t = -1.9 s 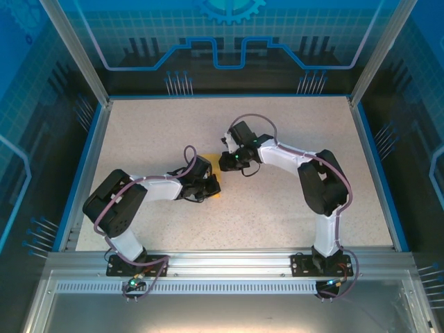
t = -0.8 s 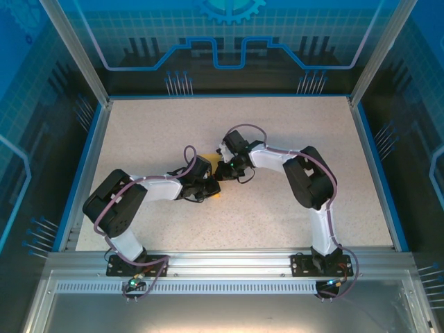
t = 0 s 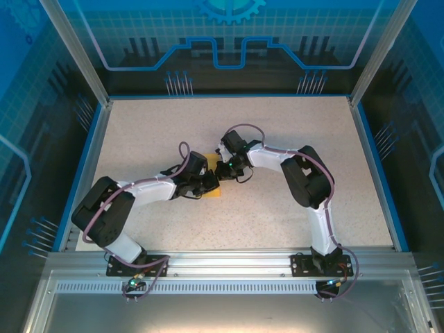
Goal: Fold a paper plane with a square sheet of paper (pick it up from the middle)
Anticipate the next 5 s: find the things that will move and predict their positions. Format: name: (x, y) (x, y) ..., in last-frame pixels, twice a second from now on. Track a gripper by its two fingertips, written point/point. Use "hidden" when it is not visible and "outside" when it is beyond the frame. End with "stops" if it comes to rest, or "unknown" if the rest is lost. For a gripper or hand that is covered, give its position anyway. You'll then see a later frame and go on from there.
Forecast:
robot's left gripper: (216, 185)/(217, 184) (214, 188)/(215, 188) (215, 188)/(215, 188) (215, 188)/(215, 188) (213, 182)/(214, 181) (211, 183)/(213, 182) (209, 180)/(210, 179) (206, 180)/(208, 179) (203, 178)/(205, 177) stops

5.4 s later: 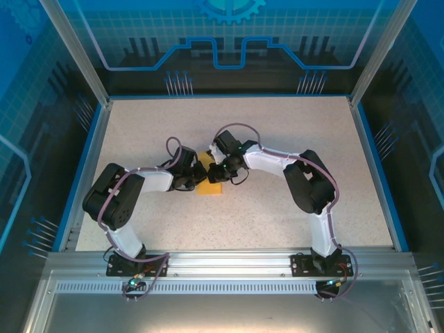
yellow sheet of paper: (210, 173) (210, 173) (210, 173) (211, 174) (212, 175) (217, 178) (219, 182) stops
robot's left gripper: (205, 176)/(205, 176) (205, 176)/(205, 176) (205, 177)/(206, 177) (206, 178)/(207, 177) (208, 178)/(209, 178) (213, 183)/(215, 182) (220, 189)/(220, 189) (219, 189)/(219, 189) (211, 184)/(212, 184) (201, 176)/(203, 175) (202, 185)/(208, 181)
robot's right gripper: (210, 182)/(211, 181) (213, 187)/(214, 187) (217, 189)/(218, 189) (231, 195)/(232, 195) (218, 185)/(219, 185) (224, 195)/(225, 195) (225, 197)/(226, 197) (226, 198)/(227, 198) (226, 198)/(227, 198) (229, 199)/(230, 198) (224, 183)/(228, 182)

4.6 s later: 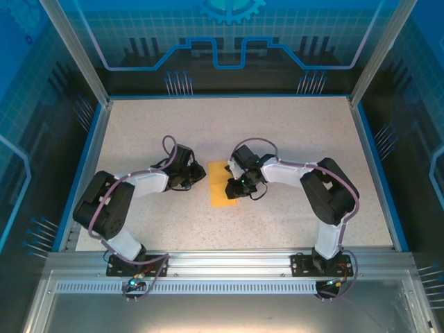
yellow sheet of paper: (221, 183) (221, 183) (221, 183) (221, 183) (221, 183) (215, 178) (193, 166) (183, 163) (197, 166) (207, 168) (214, 171)
robot's left gripper: (201, 176)/(203, 174) (205, 185)/(211, 181) (212, 189)/(217, 185) (212, 192)/(219, 187) (215, 189)/(221, 184) (217, 186)/(217, 185) (193, 161)/(193, 160) (190, 163)/(190, 164) (210, 169)/(210, 170) (218, 175)/(224, 177) (226, 164)/(239, 166)
robot's right gripper: (228, 197)/(231, 196) (224, 184)/(228, 183) (229, 185)/(232, 185) (228, 184)/(231, 184) (228, 185)/(231, 185) (230, 182)/(237, 182) (251, 165)/(269, 167) (262, 167)/(283, 171) (269, 167)/(291, 174) (273, 169)/(294, 177) (260, 171)/(279, 177)

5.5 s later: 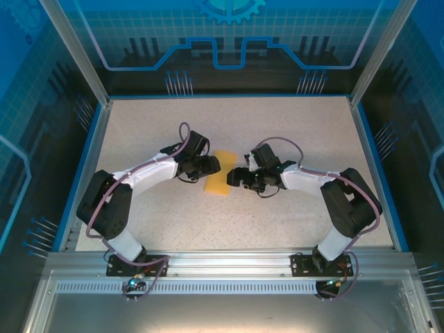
yellow sheet of paper: (220, 173) (222, 173) (225, 173) (228, 174) (228, 174) (228, 174) (228, 174) (228, 174) (228, 175) (230, 181) (231, 182)
robot's left gripper: (203, 173)/(216, 169) (202, 185)/(215, 180) (212, 191)/(224, 187) (213, 191)/(226, 187) (219, 175)/(226, 172) (215, 177)/(224, 174) (215, 177)/(225, 173) (215, 177)/(225, 173) (216, 177)/(225, 173) (221, 170)/(229, 166) (220, 177)/(225, 175)
robot's right gripper: (228, 182)/(244, 186) (228, 182)/(244, 187) (232, 180)/(248, 185) (234, 180)/(250, 185) (235, 181)/(249, 186) (233, 184)/(248, 190) (231, 187)/(244, 192) (232, 186)/(238, 190) (236, 187)/(237, 187) (244, 195)/(244, 195) (244, 193)/(246, 194)

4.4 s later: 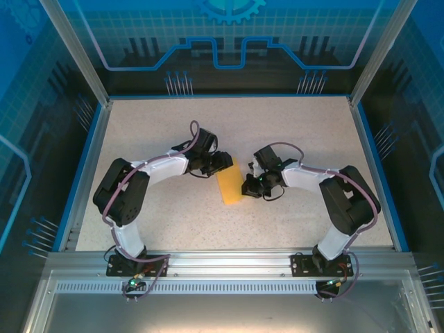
robot's left gripper: (220, 169)/(230, 165) (220, 176)/(226, 174) (219, 177)/(225, 175) (220, 178)/(223, 177) (221, 178)/(222, 178) (220, 178)/(222, 178) (221, 178)/(222, 178) (220, 178)/(222, 178) (216, 169)/(218, 168) (216, 175)/(219, 174) (223, 183)/(224, 182)
robot's right gripper: (242, 194)/(243, 194) (244, 194)/(246, 194) (245, 192)/(246, 193) (233, 187)/(233, 187) (230, 186)/(231, 187) (231, 187)/(231, 188) (230, 187)/(231, 188) (228, 187)/(231, 188) (225, 185)/(231, 188) (227, 186)/(231, 188) (230, 188)/(231, 188)

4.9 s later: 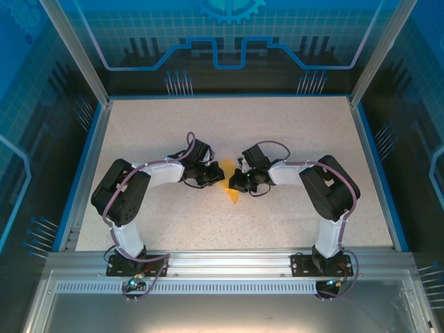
robot's left gripper: (222, 180)/(223, 179) (224, 189)/(225, 188) (224, 189)/(225, 189) (224, 189)/(224, 189) (224, 189)/(225, 188) (227, 182)/(228, 182) (227, 187)/(228, 187) stops
robot's right gripper: (230, 188)/(231, 188) (230, 188)/(231, 188) (231, 185)/(232, 185) (235, 182)/(237, 183) (235, 187)/(237, 187) (235, 187)/(237, 187) (235, 187)/(236, 187) (233, 194)/(234, 194) (232, 197)/(233, 198) (232, 201)/(234, 201) (233, 204)/(234, 204)

